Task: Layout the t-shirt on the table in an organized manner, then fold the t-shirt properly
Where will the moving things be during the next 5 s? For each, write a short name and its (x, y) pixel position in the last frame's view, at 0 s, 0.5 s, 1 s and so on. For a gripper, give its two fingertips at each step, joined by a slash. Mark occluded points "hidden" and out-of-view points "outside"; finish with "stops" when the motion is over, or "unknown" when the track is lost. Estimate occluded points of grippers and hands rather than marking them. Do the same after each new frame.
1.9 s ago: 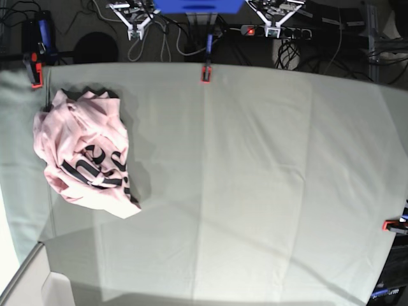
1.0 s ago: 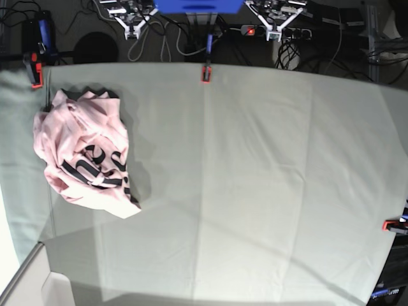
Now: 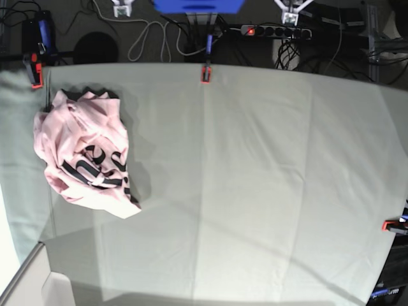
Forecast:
pink t-shirt: (86, 153) (86, 153) (86, 153) (86, 153) (86, 153) (87, 154) (87, 155) (108, 190) (171, 184) (197, 182) (199, 181)
robot's left gripper: (284, 2)/(284, 2) (308, 28)/(308, 28) (324, 58)/(324, 58) (324, 67)/(324, 67) (331, 120)/(330, 120) (335, 116)/(332, 118) (340, 119)/(337, 121) (348, 101)/(345, 102) (372, 85)/(369, 87) (351, 114)/(336, 123) (299, 138)/(279, 148)
robot's right gripper: outside (105, 13)/(104, 13) (87, 74)/(86, 74) (91, 141)/(90, 141) (72, 142)/(63, 141) (79, 144)/(59, 143) (62, 155)/(60, 154) (170, 239)/(168, 239) (280, 225)/(269, 233) (212, 215)/(192, 225) (154, 162)/(134, 169)

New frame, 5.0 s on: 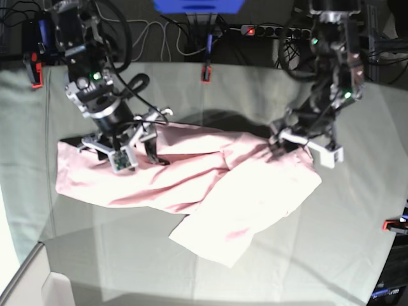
pink t-shirt: (199, 181) (199, 181) (199, 182) (200, 191) (201, 199) (204, 196) (209, 194) (223, 190) (249, 175) (252, 166) (252, 166)
robot's left gripper: (296, 141)/(276, 150) (286, 144)/(285, 145) (317, 193)/(315, 194) (328, 287)/(326, 289) (309, 257)/(293, 277) (277, 158)/(257, 173) (237, 160)/(231, 164) (318, 161)/(317, 162) outside (405, 123)/(405, 123) (406, 123)/(405, 124)
robot's right gripper: (153, 160)/(134, 167) (141, 150)/(122, 157) (141, 150)/(122, 156) (120, 133)/(101, 138) (100, 121)/(82, 124) (104, 128)/(85, 131) (104, 126)/(86, 129) (103, 136)/(85, 138) (105, 141)/(85, 144) (147, 116)/(123, 120) (149, 108)/(129, 111)

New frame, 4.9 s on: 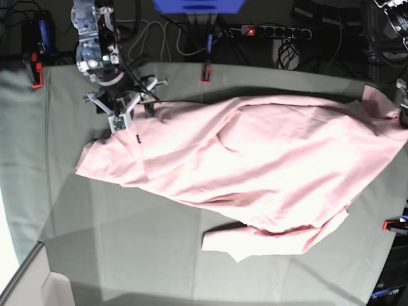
pink t-shirt: (252, 166) (253, 166) (253, 167) (236, 187) (187, 238) (164, 271) (191, 233) (209, 210) (216, 207) (220, 208) (220, 208)
robot's left gripper: (406, 123)/(405, 124) (406, 124)/(406, 124) outside (391, 232)/(390, 233) outside outside (355, 247)/(355, 247) (368, 178)/(364, 186) (347, 158)/(344, 169) (233, 123)/(228, 132) (258, 121)/(249, 128)
robot's right gripper: (149, 110)/(127, 114) (136, 107)/(135, 108) (127, 136)/(125, 136) (105, 197)/(104, 198) outside outside (69, 174)/(67, 174) (88, 134)/(87, 134) (174, 109)/(173, 109) (183, 116)/(181, 117) (183, 107)/(178, 109)

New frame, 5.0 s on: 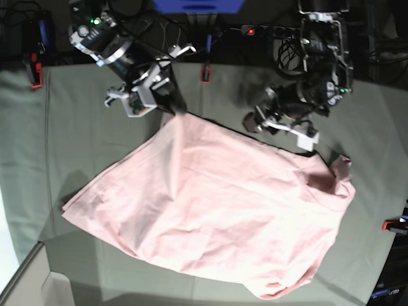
pink t-shirt: (220, 208) (219, 205) (219, 200) (230, 190) (278, 177) (305, 176) stops
robot's left gripper: (258, 121)/(249, 128) (255, 132)/(247, 139) (247, 149)/(239, 158) (287, 145)/(287, 145) (390, 174)/(390, 174) outside (399, 134)/(395, 157) (407, 105)/(403, 133) (401, 84)/(398, 112) stops
robot's right gripper: (183, 107)/(178, 109) (161, 106)/(141, 116) (145, 129)/(124, 138) (95, 178)/(77, 182) (120, 182)/(103, 186) (185, 164)/(168, 173) (241, 166)/(220, 182) (258, 178)/(239, 190) (259, 185)/(240, 196) (263, 181)/(247, 192) (264, 175)/(258, 180)

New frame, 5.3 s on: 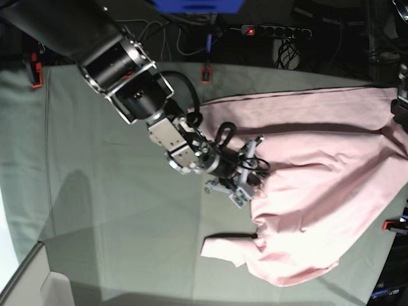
pink t-shirt: (308, 177) (307, 176) (307, 176) (302, 175) (289, 171) (293, 169) (293, 168) (291, 167) (291, 167) (290, 166) (224, 168)
robot's left gripper: (398, 83)/(395, 111) (394, 90)/(390, 118) (382, 89)/(380, 117) (372, 102)/(367, 130) (362, 120)/(351, 147) (363, 123)/(351, 150) (363, 122)/(352, 149) (364, 117)/(352, 144) (365, 113)/(352, 139) (366, 112)/(353, 139) (361, 118)/(348, 145)
robot's right gripper: (263, 173)/(256, 179) (228, 174)/(211, 181) (242, 162)/(233, 167) (219, 160)/(218, 161) (173, 132)/(172, 133) (218, 60)/(216, 63) (189, 111)/(170, 129) (222, 181)/(202, 192) (234, 176)/(215, 185) (238, 167)/(238, 168) (117, 207)/(117, 207)

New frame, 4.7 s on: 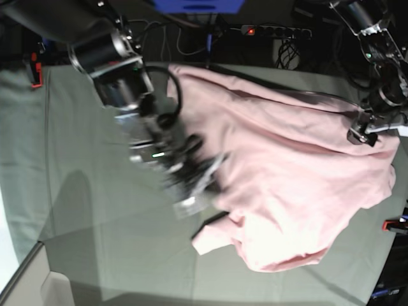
pink t-shirt: (284, 164) (185, 171) (153, 166) (153, 166) (154, 166) (191, 170) (213, 165) (226, 163) (223, 159) (219, 157) (217, 159)
robot's left gripper: (366, 113)/(353, 139) (359, 128)/(347, 155) (287, 136)/(266, 157) (258, 153)/(232, 167) (240, 138)/(239, 138) (343, 171)/(343, 172) (402, 163)/(402, 164) (401, 162)/(400, 162) (393, 159)/(392, 160) (382, 176)/(382, 177) (370, 188)/(369, 189)
robot's right gripper: (212, 195)/(212, 195) (51, 181)/(50, 180) (36, 152)/(35, 151) (37, 149)/(35, 148) (37, 149)/(35, 148) (116, 138)/(104, 138) (88, 148)/(64, 145) (88, 177)/(68, 174) (111, 169)/(104, 169) (55, 108)/(55, 108) (65, 100)/(64, 100)

